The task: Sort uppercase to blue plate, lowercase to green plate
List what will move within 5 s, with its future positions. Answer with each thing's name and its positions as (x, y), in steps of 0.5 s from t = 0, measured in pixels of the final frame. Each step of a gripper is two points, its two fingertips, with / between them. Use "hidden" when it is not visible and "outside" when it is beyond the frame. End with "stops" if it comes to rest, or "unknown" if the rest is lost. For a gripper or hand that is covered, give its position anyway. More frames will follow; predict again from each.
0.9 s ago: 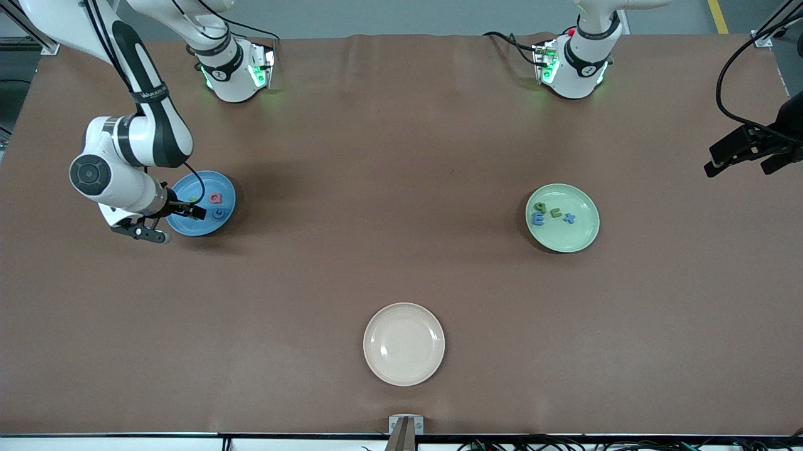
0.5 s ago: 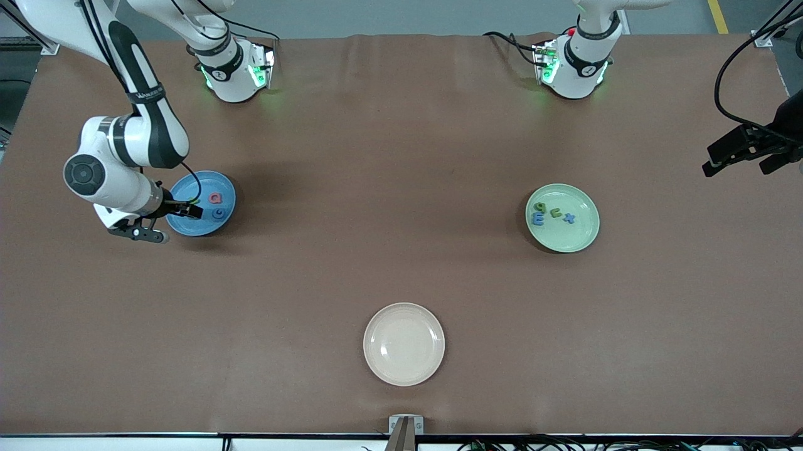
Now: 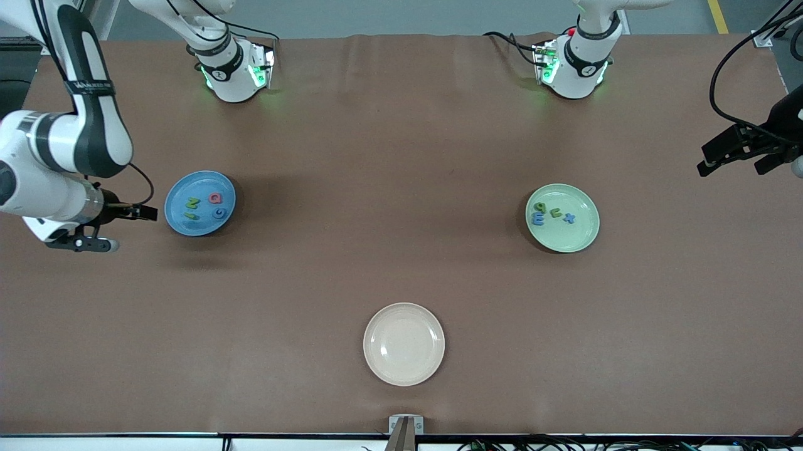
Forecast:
robot's right gripper: (116, 214)/(154, 217) (66, 205)/(112, 208) (45, 207)/(96, 207) (36, 208)/(89, 209) (45, 198)/(95, 200) (37, 172)/(86, 174) (44, 156)/(94, 155) (39, 146)/(90, 145) stops

